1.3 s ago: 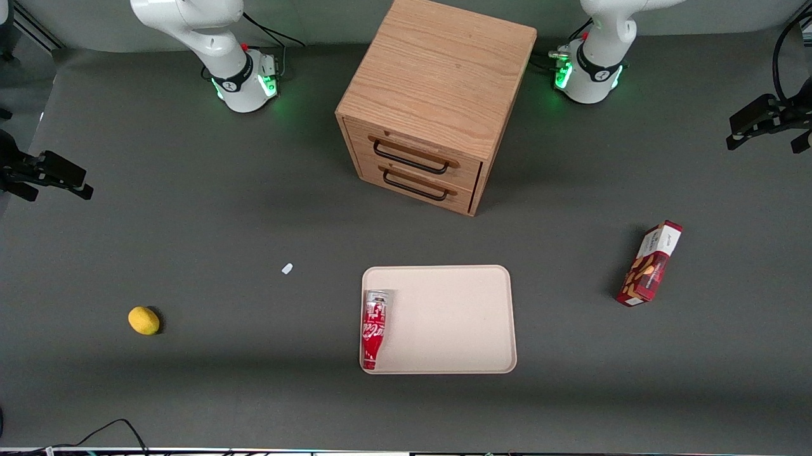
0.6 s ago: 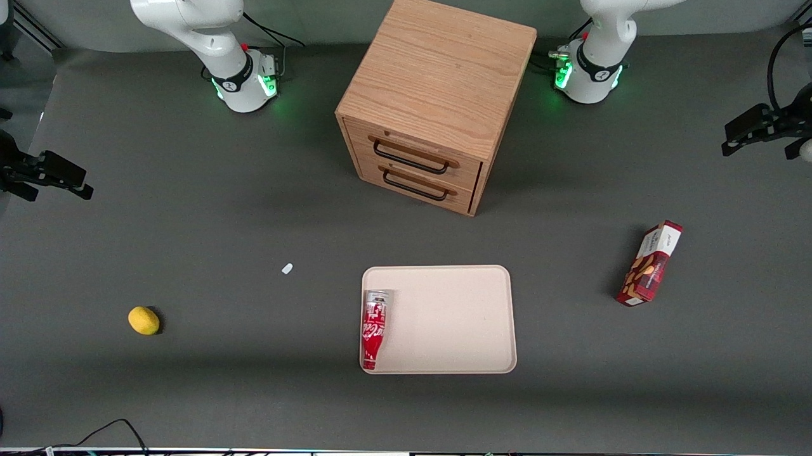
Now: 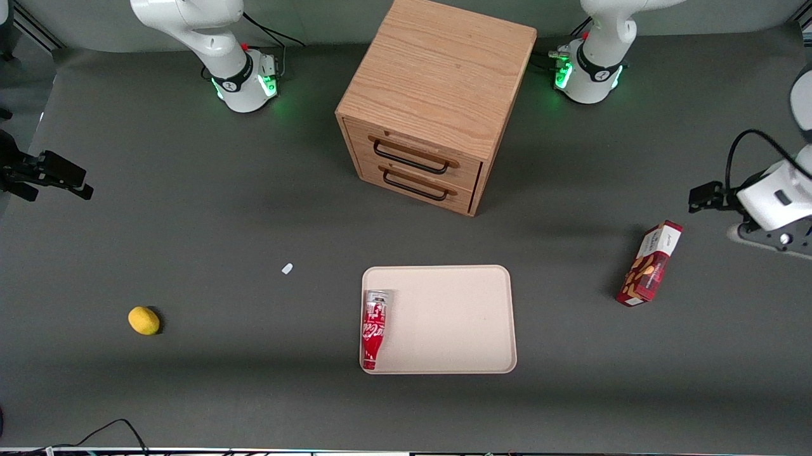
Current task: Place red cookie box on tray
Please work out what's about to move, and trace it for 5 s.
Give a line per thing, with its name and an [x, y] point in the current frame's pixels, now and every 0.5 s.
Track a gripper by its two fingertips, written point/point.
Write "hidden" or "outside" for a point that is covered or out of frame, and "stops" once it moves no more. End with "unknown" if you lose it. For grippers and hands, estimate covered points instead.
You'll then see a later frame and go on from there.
red cookie box: [650, 263] [650, 263] [650, 263] [650, 263] [650, 263] [658, 265] [677, 262] [670, 251] [603, 266] [537, 289] [515, 300]
gripper: [692, 209]/[742, 221] [658, 242]/[699, 257] [639, 253]/[676, 269] [634, 256]/[668, 271] [642, 262]/[655, 267] [649, 265]/[655, 268] [677, 264]/[684, 267] [671, 250]/[679, 251] [594, 265]/[602, 264] [527, 293]/[534, 293] [506, 311]/[513, 311]

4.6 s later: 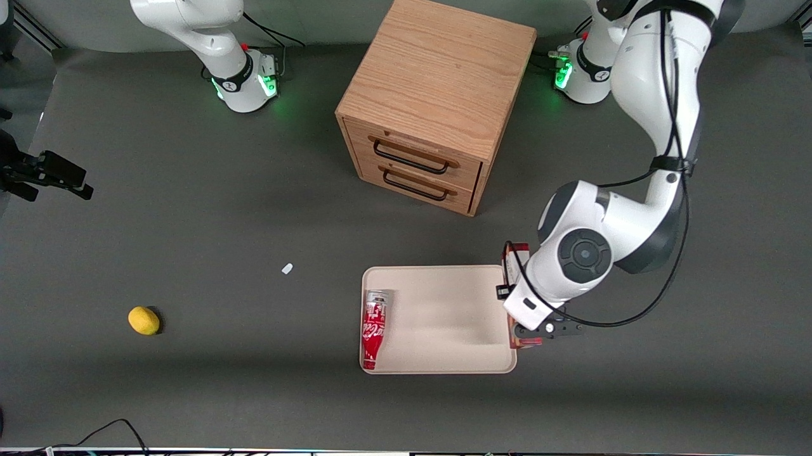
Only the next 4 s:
red cookie box: [521, 295] [513, 302] [504, 309] stops
gripper: [517, 297]/[524, 297] [502, 313]/[509, 312] [495, 313]/[501, 313] [486, 317]/[515, 316] [485, 323]/[522, 321] [520, 326]/[560, 320] [598, 280]/[641, 270] [696, 208]/[747, 202] [711, 170]/[767, 170]

